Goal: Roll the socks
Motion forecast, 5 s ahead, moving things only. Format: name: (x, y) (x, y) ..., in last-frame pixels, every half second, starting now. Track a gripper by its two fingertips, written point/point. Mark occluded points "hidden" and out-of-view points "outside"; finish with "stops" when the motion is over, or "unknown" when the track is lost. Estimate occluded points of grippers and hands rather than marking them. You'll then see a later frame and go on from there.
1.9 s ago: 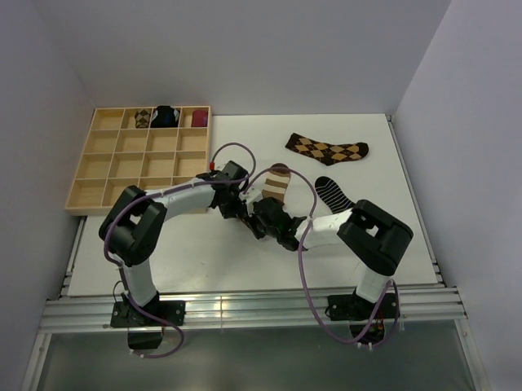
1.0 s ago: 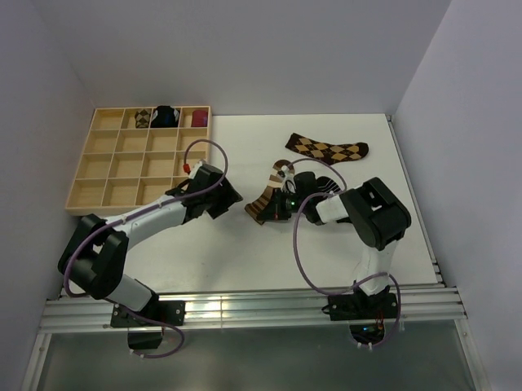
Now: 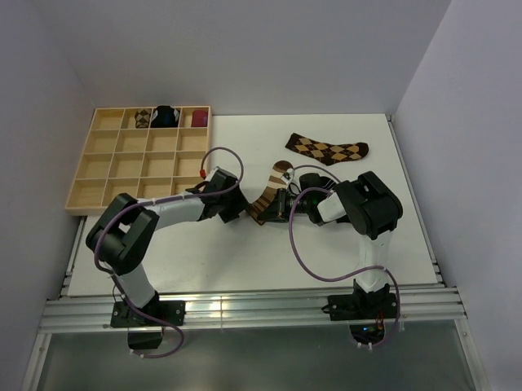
robot's left gripper: (238, 215)/(251, 207) (243, 212)/(253, 205) (248, 210)/(248, 209) (240, 214)/(240, 214) (239, 214)/(240, 214) (239, 214)/(240, 214) (240, 214)/(240, 214) (237, 214)/(243, 212) (228, 209)/(244, 200) (234, 209)/(248, 201) (237, 215)/(249, 208)
robot's right gripper: (259, 218)/(259, 218) (259, 218)/(259, 218) (259, 218)/(261, 219) (252, 219)/(259, 216) (247, 225)/(256, 218) (246, 228)/(255, 221) (245, 227)/(252, 221) (249, 223)/(249, 223) (255, 219)/(255, 219) stops

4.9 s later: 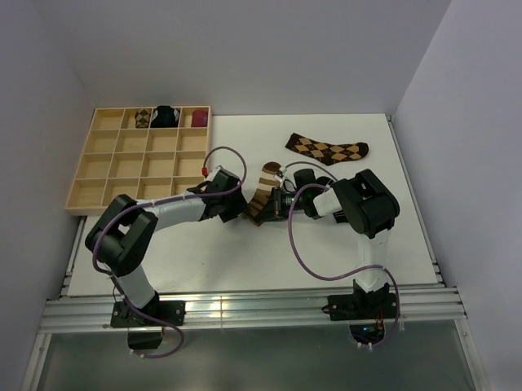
robot's left gripper: (237, 215)/(249, 208) (241, 213)/(248, 209) (243, 212)/(247, 210) (240, 214)/(243, 212) (240, 213)/(243, 212) (240, 214)/(243, 212) (240, 214)/(244, 212) (240, 214)/(244, 212) (240, 214)/(244, 212) (240, 213)/(244, 212) (225, 215)/(239, 208)
robot's right gripper: (256, 219)/(256, 219) (256, 219)/(256, 219) (256, 217)/(260, 217) (252, 216)/(263, 210) (245, 227)/(256, 217) (245, 227)/(255, 218) (247, 227)/(256, 219) (245, 220)/(254, 212) (246, 227)/(254, 220) (248, 224)/(251, 221) (246, 224)/(249, 222)

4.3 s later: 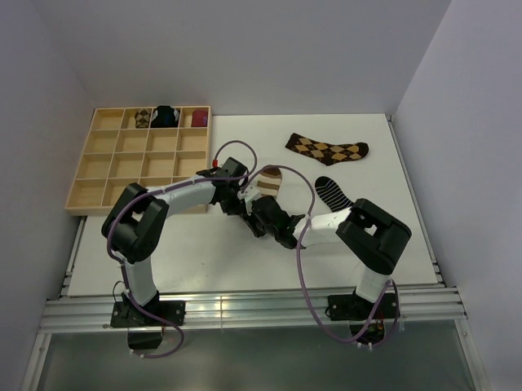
brown and cream striped sock: (263, 195) (259, 197) (254, 198) (253, 198) (253, 197) (254, 196) (255, 197) (256, 195) (256, 197) (253, 200) (250, 202)
robot's left gripper: (240, 214)/(244, 212) (230, 216)/(242, 211) (220, 212)/(233, 204) (227, 216)/(238, 208) (229, 219)/(238, 212) (235, 216)/(238, 213) (236, 213)/(240, 211) (236, 214)/(239, 213) (235, 214)/(240, 212) (224, 211)/(238, 203) (222, 214)/(236, 205)
robot's right gripper: (248, 224)/(252, 220) (246, 225)/(248, 222) (244, 222)/(246, 221) (243, 222)/(245, 222) (243, 222)/(245, 222) (244, 221)/(249, 220) (239, 217)/(249, 209) (239, 226)/(248, 217) (244, 221)/(245, 220) stops

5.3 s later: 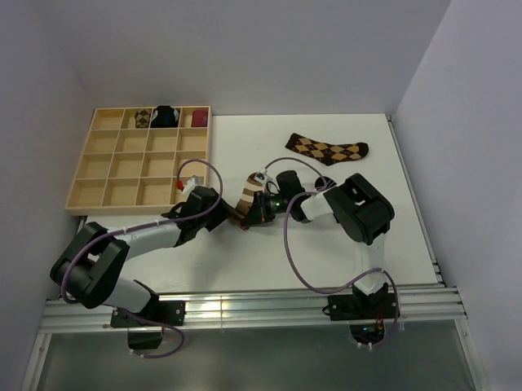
robot's left gripper: (223, 218)/(234, 209) (224, 218)/(232, 211) (230, 214)/(233, 211) (231, 212)/(234, 209) (230, 213)/(234, 211) (230, 213)/(234, 211) (230, 213)/(234, 210) (224, 216)/(232, 209) (227, 214)/(235, 206) (231, 214)/(238, 207) (238, 210)/(241, 206)
robot's right gripper: (242, 224)/(242, 223) (241, 223)/(242, 223) (241, 223)/(242, 223) (248, 214)/(256, 210) (238, 224)/(248, 214) (238, 228)/(247, 218) (241, 223)/(241, 223) (243, 220)/(244, 220) stops

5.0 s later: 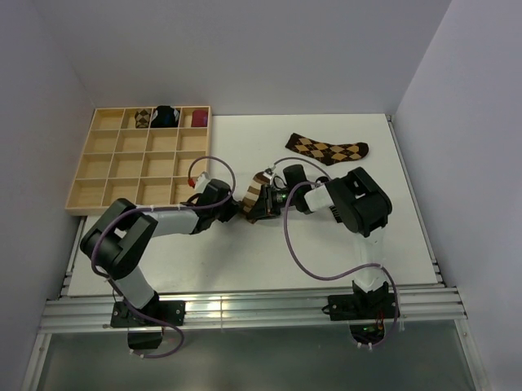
brown and cream striped sock: (255, 196) (259, 196) (259, 195) (258, 195) (253, 195) (246, 197) (240, 206) (238, 209) (239, 210) stops
robot's left gripper: (238, 209)/(241, 206) (240, 208)/(244, 206) (240, 209)/(244, 206) (240, 209)/(244, 206) (237, 207)/(241, 204) (224, 215)/(236, 206) (224, 220)/(234, 211) (222, 221)/(231, 213) (228, 209)/(230, 207) (233, 207)/(234, 206) (231, 207)/(237, 203)
robot's right gripper: (247, 218)/(249, 219) (255, 216)/(262, 213) (246, 216)/(256, 207) (246, 219)/(255, 210) (249, 212)/(249, 212) (247, 216)/(247, 215) (242, 224)/(243, 224) (242, 225)/(243, 225) stops

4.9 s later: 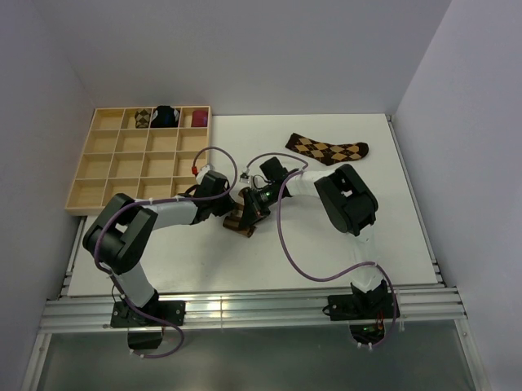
brown and cream striped sock: (240, 213) (239, 212) (239, 212) (239, 212) (240, 211) (245, 205) (246, 203) (248, 202) (248, 201) stops
robot's left gripper: (233, 206)/(236, 204) (220, 204)/(234, 194) (216, 235)/(228, 222) (219, 230)/(228, 218) (225, 222)/(227, 218) (228, 212)/(232, 209) (230, 209)/(234, 207) (231, 209)/(235, 206) (231, 208)/(235, 205) (226, 208)/(237, 202) (218, 212)/(232, 202)
robot's right gripper: (240, 229)/(241, 229) (240, 229)/(241, 229) (240, 229)/(241, 229) (237, 229)/(238, 229) (237, 228)/(238, 228) (241, 222)/(252, 215) (237, 223)/(248, 210) (235, 228)/(244, 215) (242, 219)/(242, 219) stops

